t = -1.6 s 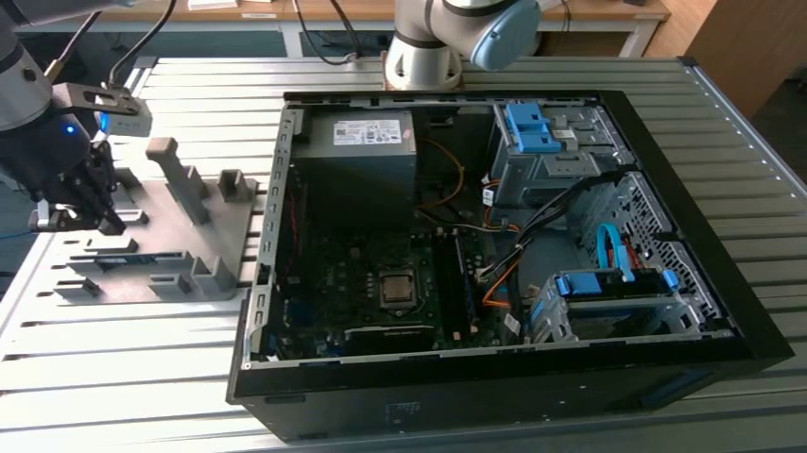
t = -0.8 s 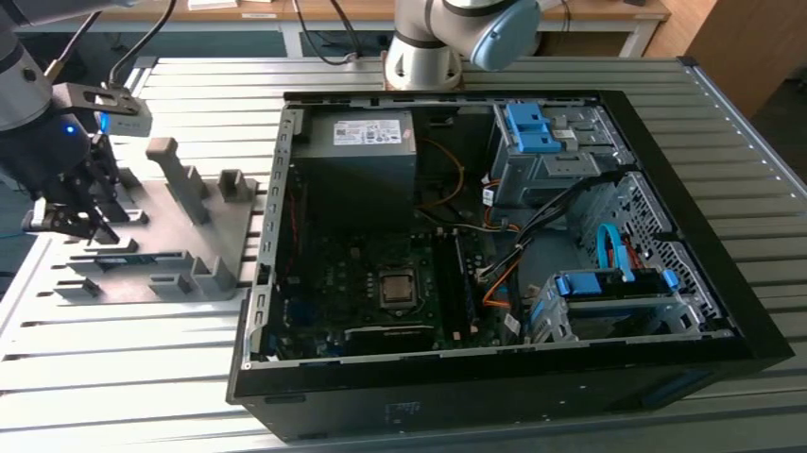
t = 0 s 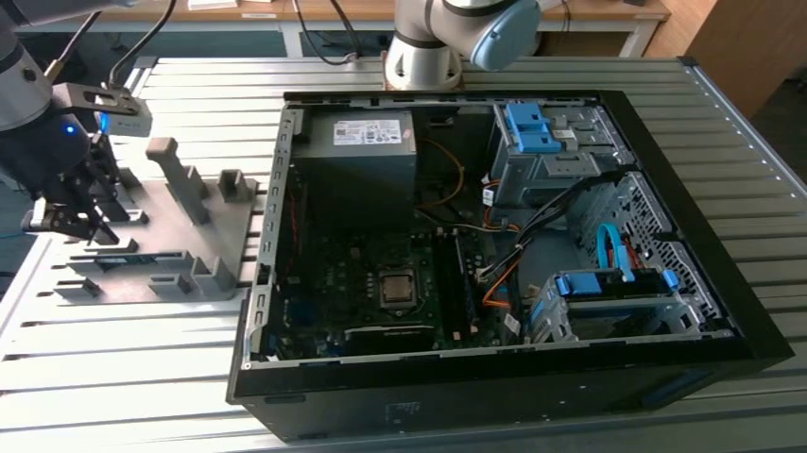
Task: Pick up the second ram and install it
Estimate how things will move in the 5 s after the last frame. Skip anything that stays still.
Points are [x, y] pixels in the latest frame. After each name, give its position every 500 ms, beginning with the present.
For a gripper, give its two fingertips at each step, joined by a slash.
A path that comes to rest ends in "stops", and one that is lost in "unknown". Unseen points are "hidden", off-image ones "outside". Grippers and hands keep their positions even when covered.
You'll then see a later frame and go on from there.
gripper: [119, 220]/[109, 241] [119, 220]/[109, 242] [119, 221]/[110, 243] [120, 222]/[110, 243] [120, 223]/[111, 244] [120, 223]/[111, 245] [121, 224]/[112, 246] [122, 225]/[112, 247] [122, 228]/[113, 249] [122, 232]/[113, 254] [123, 235]/[115, 257]

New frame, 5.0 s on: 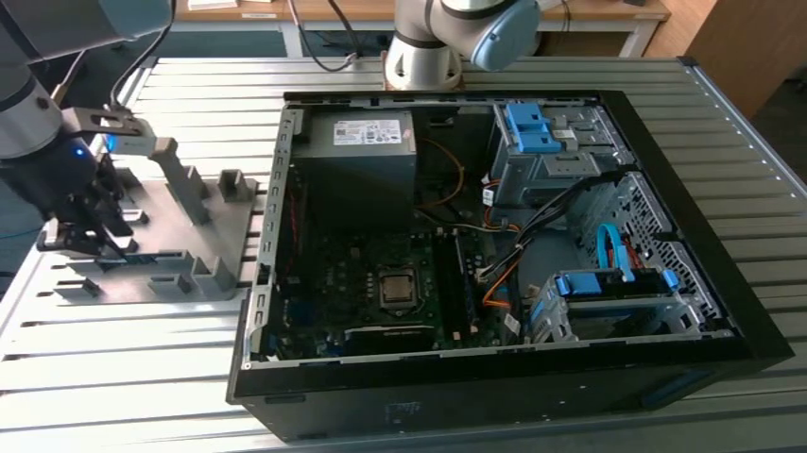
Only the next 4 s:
gripper: [123, 235]/[115, 257] [124, 238]/[118, 260] [128, 243]/[122, 264] [130, 246]/[124, 267] stops

